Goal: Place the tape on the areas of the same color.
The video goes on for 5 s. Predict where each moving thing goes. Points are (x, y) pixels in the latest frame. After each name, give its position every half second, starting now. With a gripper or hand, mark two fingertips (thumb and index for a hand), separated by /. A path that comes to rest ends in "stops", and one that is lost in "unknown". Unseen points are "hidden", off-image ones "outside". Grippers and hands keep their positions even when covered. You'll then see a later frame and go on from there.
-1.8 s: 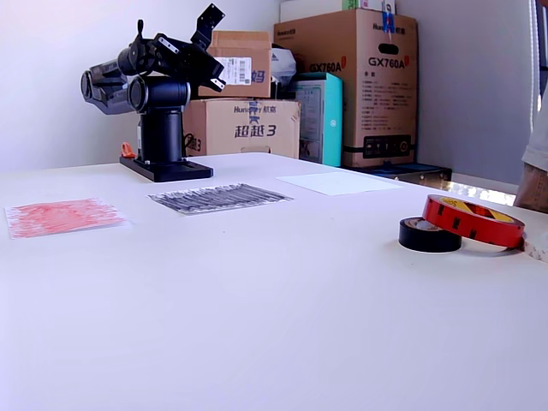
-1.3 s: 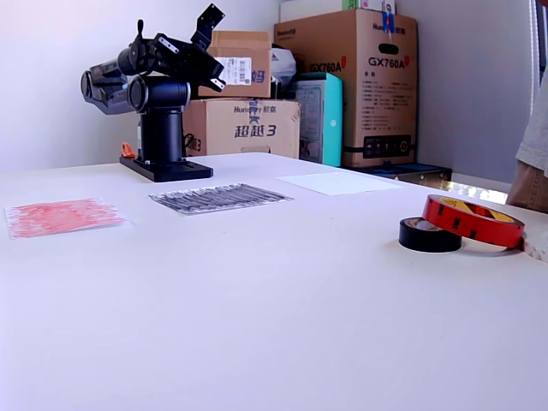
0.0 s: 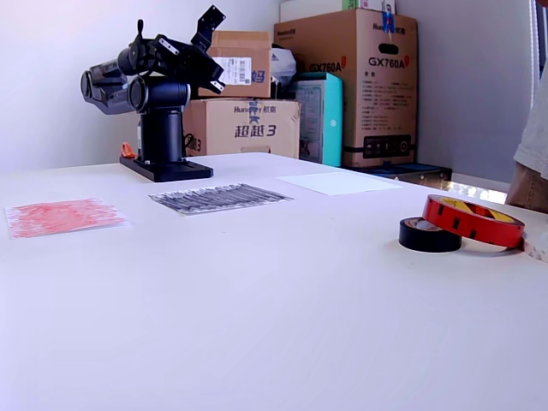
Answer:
black robot gripper: (211, 68)/(218, 72) (218, 33)/(224, 37) outside outside outside outside outside outside (401, 120)/(428, 115) (401, 162)/(447, 152) (409, 184)/(458, 172)
human hand: outside outside outside outside outside (540, 207)/(543, 213) (535, 206)/(539, 211) (530, 204)/(534, 209) (527, 203)/(532, 208) outside outside

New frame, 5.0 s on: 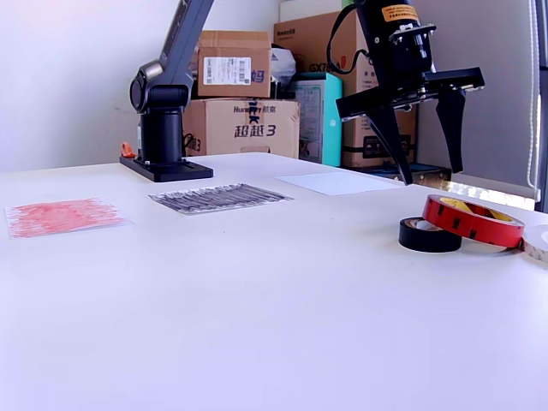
red tape roll: (474, 221) (474, 221) (474, 221) (474, 221) (478, 208) (461, 157) (343, 52) (144, 89) (74, 153) (55, 167) (60, 176)
black robot gripper: (409, 184)/(458, 172) (409, 205)/(459, 194) (409, 203)/(459, 192) (411, 218)/(460, 206) (425, 215)/(444, 208) (407, 165)/(426, 157) (286, 63)/(305, 55) (91, 91)/(110, 87) (28, 146)/(46, 145) (10, 158)/(27, 158) (16, 167)/(33, 166)

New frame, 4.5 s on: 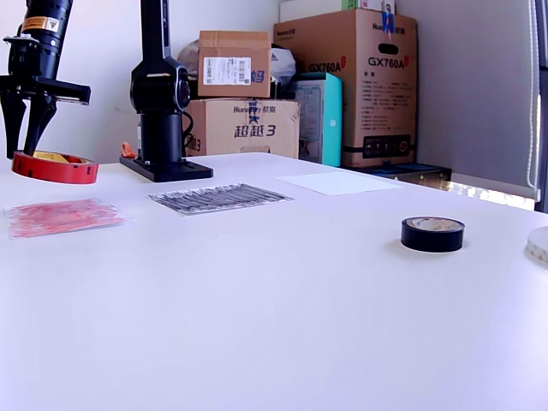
red tape roll: (55, 167) (60, 176) (65, 182) (66, 188) (63, 196) (63, 201) (63, 206) (62, 211) stops
black robot gripper: (10, 158)/(27, 158) (16, 167)/(33, 166) (21, 174)/(37, 173) (22, 180)/(38, 179) (19, 186)/(37, 186) (19, 187)/(38, 187) (15, 149)/(39, 151) (11, 103)/(42, 106) (128, 65)/(163, 67) (274, 30)/(315, 29) (353, 88)/(397, 84)

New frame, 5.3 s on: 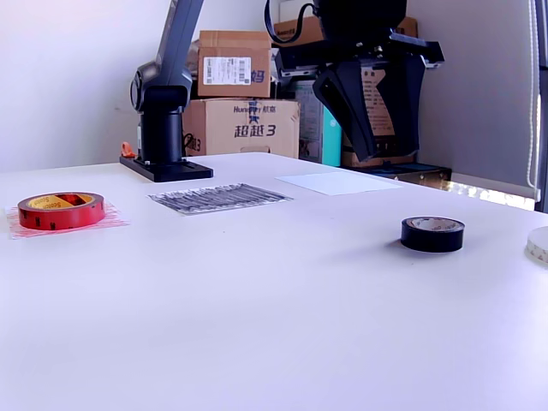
black tape roll: (432, 235) (432, 235) (432, 235) (432, 235) (431, 234) (420, 218) (371, 167) (317, 174) (263, 181) (229, 186) (225, 188)
black robot gripper: (366, 159)/(410, 153) (384, 216)/(420, 210) (392, 216)/(426, 210) (400, 229)/(430, 223) (398, 237)/(418, 232) (389, 220)/(405, 216) (336, 167)/(352, 164) (287, 173)/(301, 171) (238, 180)/(251, 178) (207, 185)/(219, 183) (204, 187)/(216, 185)

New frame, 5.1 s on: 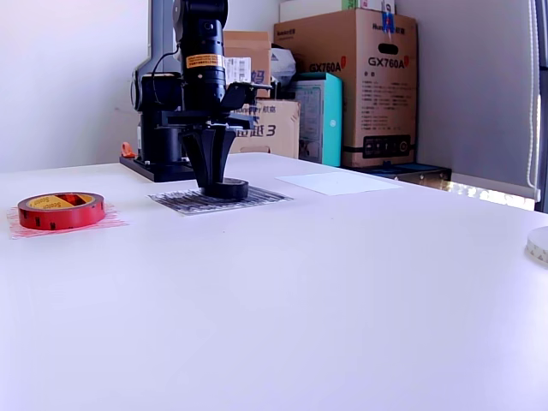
white tape roll: (544, 245) (544, 245) (544, 245) (544, 245) (544, 245) (543, 246) (539, 249) (444, 263) (329, 268) (305, 269) (304, 269)
black robot gripper: (203, 187)/(216, 186) (203, 187)/(217, 186) (211, 177)/(229, 176) (248, 111)/(265, 114) (284, 7)/(307, 10) outside (469, 74)/(495, 69) (467, 127)/(497, 119) (443, 145)/(477, 137) (391, 149)/(432, 141) (292, 170)/(337, 164)
human hand: outside outside outside outside outside outside outside (545, 257)/(464, 263) (486, 261)/(376, 253) outside outside

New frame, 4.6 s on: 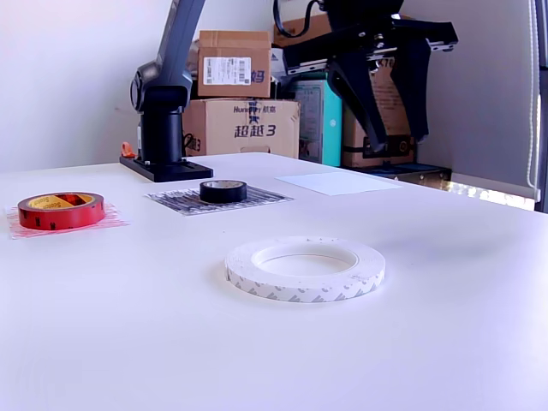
white tape roll: (305, 269) (304, 269) (314, 254) (364, 225) (398, 214) (403, 212) stops
black robot gripper: (379, 150)/(422, 141) (270, 174)/(316, 169) (202, 189)/(250, 186) (237, 193)/(283, 190) (308, 170)/(346, 168) (354, 154)/(382, 152) (378, 157)/(400, 152) (379, 167)/(402, 163) (383, 175)/(405, 171) (381, 177)/(404, 173) (380, 179)/(403, 174)
human hand: outside outside (446, 235)/(369, 242) (476, 216)/(409, 216) outside outside outside outside outside outside outside

